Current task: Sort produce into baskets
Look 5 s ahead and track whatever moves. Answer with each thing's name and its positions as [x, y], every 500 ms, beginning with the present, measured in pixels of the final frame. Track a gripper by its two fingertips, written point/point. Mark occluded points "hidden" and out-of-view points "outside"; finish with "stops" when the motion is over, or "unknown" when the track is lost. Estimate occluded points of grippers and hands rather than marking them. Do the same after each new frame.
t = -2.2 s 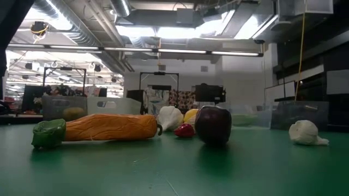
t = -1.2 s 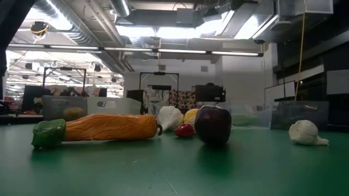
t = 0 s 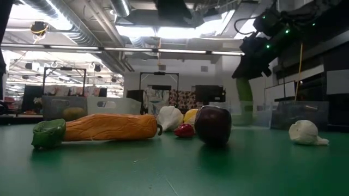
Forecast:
green cucumber: [244, 98] [242, 119] stops
white cauliflower: [170, 118] [170, 118] [170, 118] [169, 113] [161, 87] hidden hidden hidden hidden hidden hidden
robot's left gripper: [188, 26]/[192, 19] [183, 69]/[185, 62] [177, 105]/[184, 107] [172, 127]/[179, 130] [161, 96]/[164, 90] outside outside outside outside outside outside
robot's right gripper: [233, 82]/[239, 85] [232, 76]/[239, 82] [233, 71]/[240, 77] [233, 70]/[239, 76] [234, 71]/[240, 78] [235, 73]/[241, 80] stops

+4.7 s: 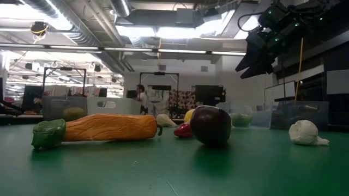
robot's left gripper: outside outside outside outside outside outside outside [63, 44]/[53, 4] [169, 66]/[184, 66] [161, 101]/[179, 106] [159, 122]/[178, 127]
robot's right gripper: [237, 74]/[242, 81] [237, 74]/[242, 81] [237, 74]/[241, 81] [237, 74]/[241, 81] [237, 74]/[241, 81] [235, 69]/[238, 78] [229, 32]/[223, 46] [229, 30]/[224, 45] [230, 33]/[225, 48] [233, 39]/[227, 54] [233, 39]/[227, 54]

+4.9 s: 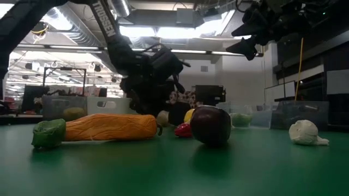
robot's left gripper: [159, 120]/[178, 126] [161, 124]/[176, 127] [166, 121]/[177, 123] [159, 70]/[167, 68] outside outside outside [120, 61]/[126, 52] [130, 113]/[145, 119] [128, 138]/[139, 145] [148, 83]/[155, 82]
robot's right gripper: [233, 39]/[227, 54] [233, 39]/[228, 54] [233, 39]/[228, 54] [233, 39]/[228, 54] [233, 39]/[228, 54] [233, 39]/[228, 54] [233, 39]/[227, 54] [235, 42]/[229, 57] [237, 46]/[232, 61] stops

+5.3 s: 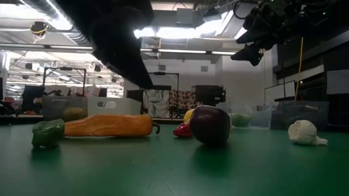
long orange pepper: [107, 126] [107, 126] [109, 122] [113, 116] [117, 103] [127, 65] [125, 81] hidden hidden hidden hidden
robot's left gripper: [148, 89]/[152, 89] [126, 112]/[127, 111] [113, 132]/[118, 134] [113, 135]/[115, 136] [132, 105]/[137, 103] [132, 61]/[138, 60] [126, 84]/[132, 84] [136, 89]/[148, 87] [173, 48]/[186, 33] [197, 63]/[217, 60] [202, 85]/[219, 84]
robot's right gripper: [237, 47]/[232, 62] [238, 48]/[233, 63] [239, 48]/[233, 63] [239, 48]/[233, 63] [239, 48]/[234, 63] [239, 48]/[233, 63] [239, 48]/[234, 64] [240, 49]/[235, 65] [239, 49]/[234, 65] [240, 50]/[235, 66] [243, 58]/[240, 73]

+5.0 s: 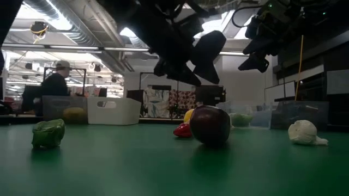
dark purple eggplant: [210, 125] [210, 125] [210, 125] [210, 125] [210, 125] [210, 125] [210, 125] [210, 125] [213, 125] [207, 122] [175, 58]
robot's left gripper: [202, 85]/[219, 83] [204, 81]/[219, 80] [205, 49]/[217, 45] [189, 53]/[199, 53] [211, 63]/[193, 78] [225, 62]/[241, 51] [246, 58]/[276, 58] [220, 89]/[256, 81] [214, 130]/[250, 128] [223, 130]/[241, 129] outside
robot's right gripper: [244, 58]/[240, 73] [242, 73]/[243, 83] [250, 86]/[255, 93] [251, 90]/[260, 93] [248, 87]/[255, 91] [248, 86]/[255, 91] [248, 86]/[255, 91] [249, 87]/[256, 92] [249, 88]/[256, 93] [249, 88]/[256, 92] [235, 23]/[233, 38]

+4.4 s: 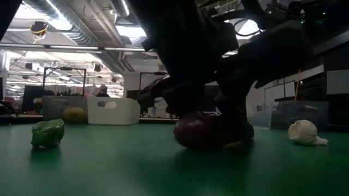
dark purple eggplant: [212, 131] [179, 66] [147, 2] [179, 42] [194, 26] [191, 21] [188, 16] [185, 11] [184, 14] [184, 16] [226, 45]
robot's left gripper: [222, 138]/[242, 137] [181, 5]/[193, 3] [153, 2]/outside [181, 47]/[189, 48] [213, 32]/[218, 25] outside outside outside [197, 4]/outside [199, 12]/[204, 3] [172, 54]/[182, 49]
robot's right gripper: [249, 88]/[256, 92] [232, 38]/[233, 52] outside/[237, 6] [229, 13]/[224, 29] [245, 11]/[239, 25] outside/[237, 12] outside/[214, 2] outside outside outside [207, 22]/[207, 25]

